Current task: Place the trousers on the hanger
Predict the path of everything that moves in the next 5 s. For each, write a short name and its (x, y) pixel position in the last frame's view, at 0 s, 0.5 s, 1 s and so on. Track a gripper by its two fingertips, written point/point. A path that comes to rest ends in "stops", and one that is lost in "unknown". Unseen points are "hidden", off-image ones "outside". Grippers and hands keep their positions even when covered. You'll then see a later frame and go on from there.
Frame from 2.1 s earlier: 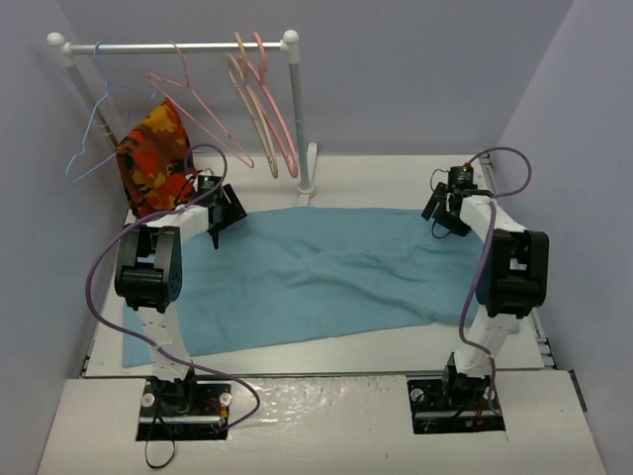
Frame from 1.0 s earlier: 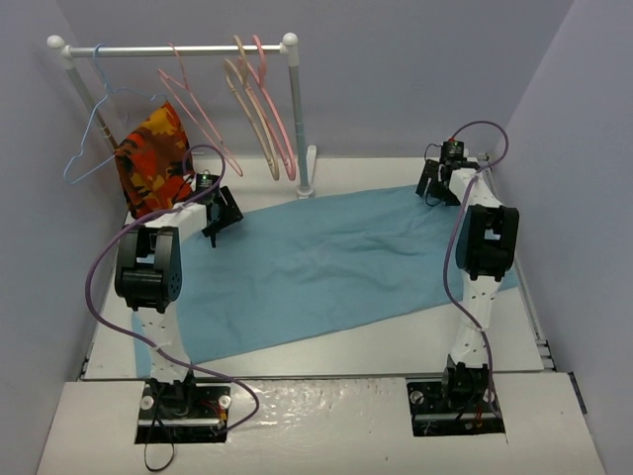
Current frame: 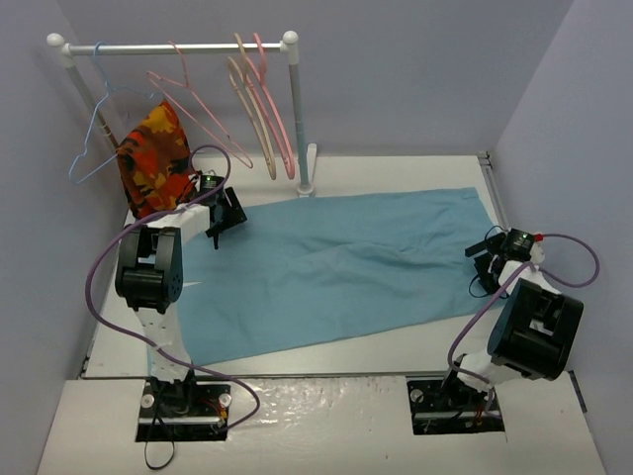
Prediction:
light blue trousers: (318, 273) (320, 274) (322, 275) (321, 272) (316, 266) (314, 267) (313, 266) (311, 252) stops
robot's left gripper: (224, 229)/(241, 221) (225, 228)/(241, 220) (223, 232)/(240, 224) (222, 223)/(239, 217) (206, 245)/(229, 236) (199, 324)/(223, 310) (185, 304)/(205, 290) (172, 274)/(192, 261) (150, 270)/(176, 248) (154, 330)/(175, 302) (159, 333)/(176, 306)
robot's right gripper: (468, 256)/(479, 278) (441, 235)/(461, 250) (414, 221)/(436, 227) (411, 203)/(433, 208) (423, 194)/(449, 202) (426, 265)/(451, 279) (429, 266)/(452, 282) (404, 265)/(427, 279) (402, 247)/(432, 262) (409, 245)/(437, 262) (415, 247)/(443, 265)

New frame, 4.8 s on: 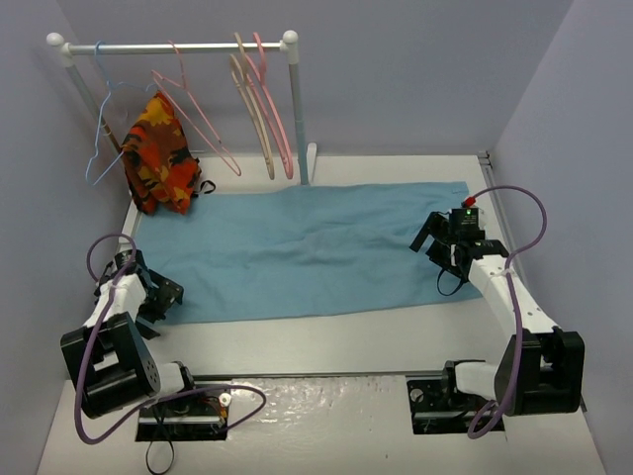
light blue trousers: (311, 252) (311, 252) (311, 252) (311, 252) (311, 252) (311, 239) (307, 236) (301, 245) (310, 245) (320, 242) (321, 243)
blue wire hanger: (117, 119) (117, 119) (117, 119) (117, 119) (117, 119) (117, 119) (118, 120) (122, 119) (127, 117) (130, 115) (135, 115)
robot's left gripper: (159, 333)/(178, 304) (162, 326)/(170, 314) (166, 312)/(166, 312) (164, 308)/(164, 308) (163, 305)/(163, 305) (149, 275)/(149, 275) (127, 249)/(127, 249) (118, 262)/(118, 262) (132, 249)/(132, 249) (146, 219)/(146, 219) (155, 221)/(155, 221)
robot's right gripper: (412, 247)/(441, 265) (415, 250)/(443, 268) (440, 258)/(464, 282) (466, 271)/(484, 300) (475, 272)/(487, 292) (483, 271)/(484, 272) (510, 239)/(511, 241) (518, 235)/(519, 237) (510, 240)/(511, 242) (508, 229)/(510, 230) (498, 230)/(499, 231)

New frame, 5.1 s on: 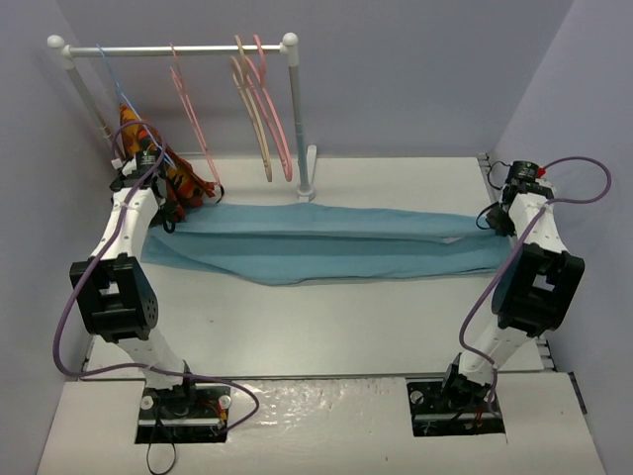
orange camouflage garment: (161, 166) (161, 164) (162, 163) (162, 161) (163, 161) (178, 180) (177, 166) (167, 162) stops
blue wire hanger: (136, 116) (136, 113) (139, 113) (143, 111) (144, 110) (140, 109) (152, 106) (139, 114) (122, 120) stops
robot's left gripper: (156, 221)/(156, 221) (142, 218)/(142, 218) (146, 227)/(146, 227) (155, 219)/(155, 219) (161, 219)/(162, 218) (133, 206)/(159, 191) (186, 242)/(206, 234) (218, 259)/(237, 253) (217, 257)/(236, 251) (230, 258)/(249, 253) (234, 277)/(250, 272)
robot's right gripper: (496, 227)/(498, 228) (496, 219)/(497, 221) (494, 220)/(495, 222) (489, 217)/(490, 218) (480, 208)/(482, 209) (484, 169)/(509, 186) (417, 198)/(433, 205) (366, 217)/(382, 221) (357, 179)/(375, 183) (369, 220)/(389, 225) (397, 252)/(414, 263)

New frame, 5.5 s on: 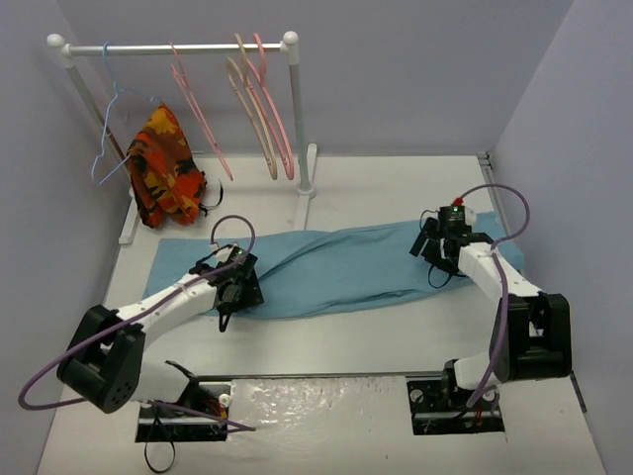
blue wire hanger: (122, 121) (126, 120) (129, 120) (130, 120) (130, 120) (131, 119) (140, 116) (144, 114) (143, 114) (143, 114) (138, 113)
pink wire hanger: (198, 115) (193, 116) (193, 117) (192, 117) (190, 117) (194, 116) (195, 116) (192, 116) (193, 117) (190, 117) (185, 118)
robot's left gripper: (239, 308)/(256, 302) (187, 307)/(206, 293) (165, 323)/(183, 300) (177, 314)/(187, 299) (171, 273)/(173, 271) (173, 254)/(179, 247) (173, 242)/(188, 229) (208, 270)/(225, 264) (221, 279)/(238, 275) (232, 241)/(247, 236) (215, 242)/(232, 236)
robot's right gripper: (415, 254)/(435, 264) (353, 257)/(373, 260) (337, 268)/(359, 269) (337, 269)/(358, 269) (337, 270)/(358, 270) (338, 272)/(359, 272) (339, 264)/(361, 263) (337, 259)/(359, 256) (343, 261)/(366, 258) (349, 263)/(373, 261) (365, 257)/(389, 258)

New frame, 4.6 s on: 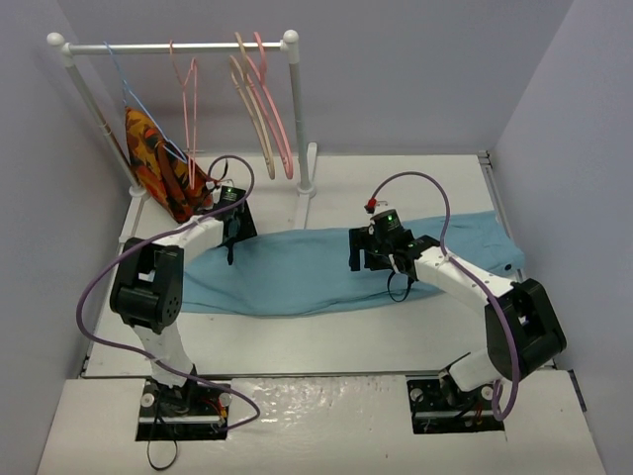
blue wire hanger: (143, 114) (136, 113) (123, 114) (110, 115) stops
robot's left gripper: (232, 239)/(247, 234) (209, 247)/(225, 240) (179, 293)/(193, 282) (188, 278)/(201, 267) (150, 286)/(163, 270) (154, 289)/(167, 276) (152, 280)/(164, 268) (151, 277)/(163, 266) (159, 282)/(168, 273) stops
robot's right gripper: (350, 264)/(374, 261) (369, 256)/(392, 257) (378, 259)/(401, 264) (412, 239)/(430, 253) (376, 237)/(398, 243) (370, 246)/(391, 250) (370, 254)/(391, 258) (369, 256)/(390, 260) stops

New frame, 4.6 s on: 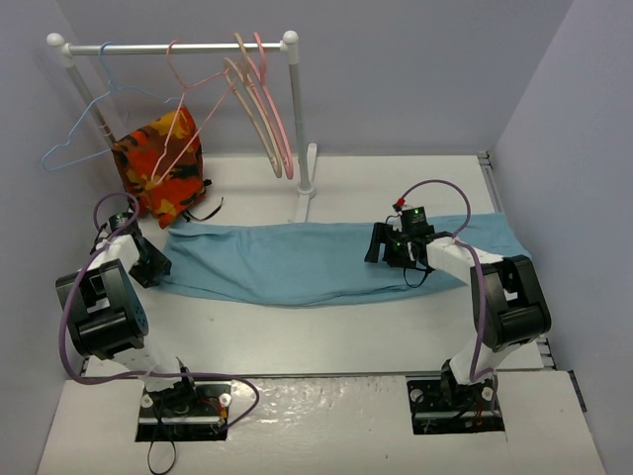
robot's left gripper: (160, 281)/(168, 274) (161, 278)/(168, 272) (165, 275)/(166, 274) (143, 252)/(143, 252) (150, 279)/(150, 278) (135, 265)/(151, 254) (187, 271)/(201, 262) (166, 284)/(175, 274) (156, 294)/(165, 281) (192, 283)/(206, 272) (191, 280)/(203, 268)
robot's right gripper: (365, 260)/(387, 263) (365, 260)/(386, 263) (365, 259)/(386, 263) (365, 258)/(386, 262) (365, 258)/(386, 262) (365, 262)/(387, 265) (354, 272)/(377, 274) (360, 272)/(383, 279) (345, 273)/(368, 277) (404, 238)/(426, 248) (452, 234)/(466, 252)

